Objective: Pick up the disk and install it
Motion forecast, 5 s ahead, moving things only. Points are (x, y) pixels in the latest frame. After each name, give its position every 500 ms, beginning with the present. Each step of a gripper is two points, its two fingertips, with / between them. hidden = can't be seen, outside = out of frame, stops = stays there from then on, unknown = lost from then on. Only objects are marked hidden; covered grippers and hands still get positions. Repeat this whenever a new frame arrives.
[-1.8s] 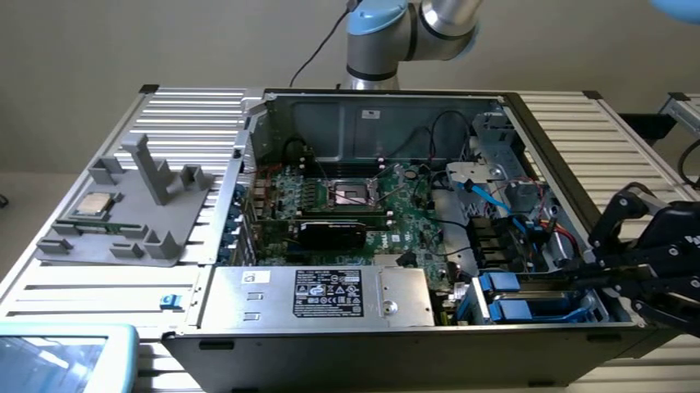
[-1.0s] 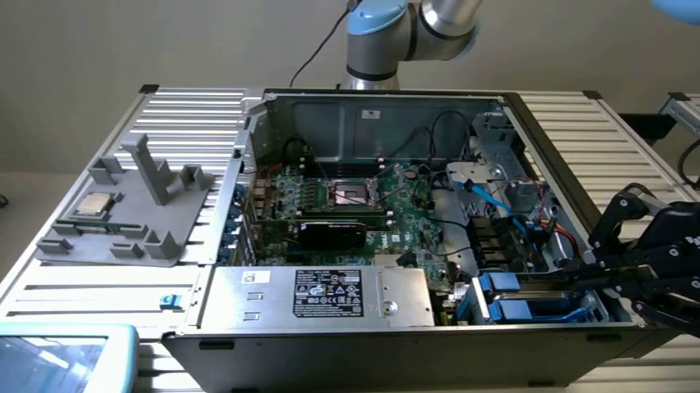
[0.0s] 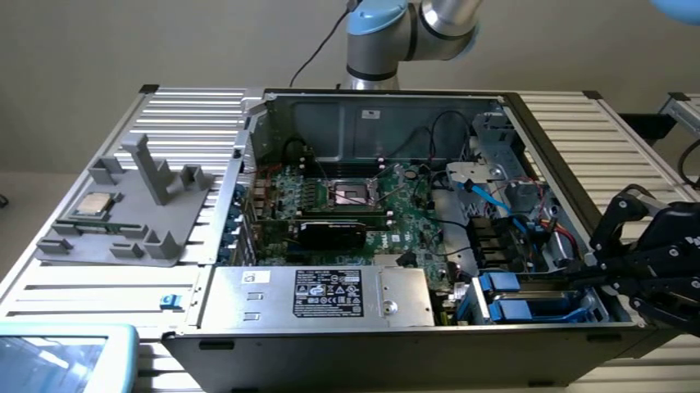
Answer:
gripper: (576, 280)/(573, 275) (576, 280)/(573, 276) (575, 278)/(574, 277) (575, 277)/(575, 277) (583, 269)/(583, 268) (583, 268)/(583, 268) (583, 270)/(582, 267) (584, 274)/(579, 266) (588, 285)/(572, 264) (584, 290)/(568, 270) (584, 294)/(568, 274)

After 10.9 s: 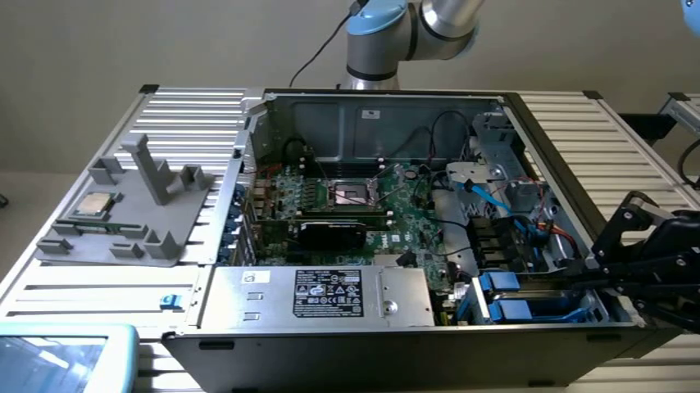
gripper: (576, 280)/(573, 275) (579, 289)/(575, 284) (580, 295)/(576, 291) (582, 293)/(578, 288) stops

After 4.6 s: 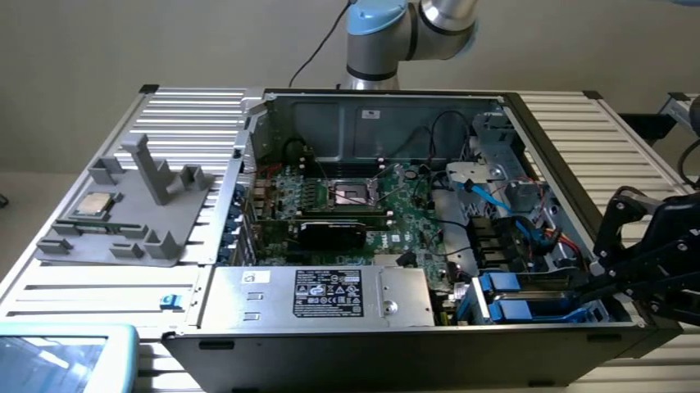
gripper: (585, 293)/(581, 289) (580, 287)/(576, 283) (576, 284)/(573, 280) (575, 286)/(571, 281) (573, 285)/(569, 280) (573, 285)/(569, 281) (573, 285)/(569, 280) (565, 282)/(561, 278) (563, 285)/(559, 280) (563, 282)/(559, 278) (564, 276)/(560, 272)

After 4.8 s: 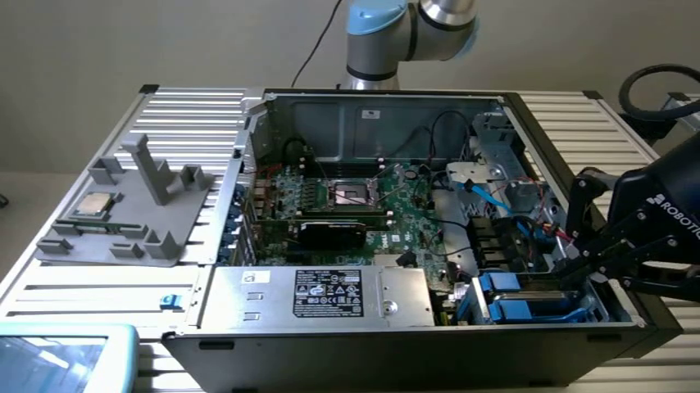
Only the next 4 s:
gripper: (564, 279)/(559, 275) (565, 271)/(561, 267) (565, 270)/(561, 266) (563, 263)/(558, 258) (570, 270)/(559, 258) (574, 273)/(562, 261) (577, 275)/(560, 256) (579, 278)/(562, 258) (586, 295)/(569, 275)

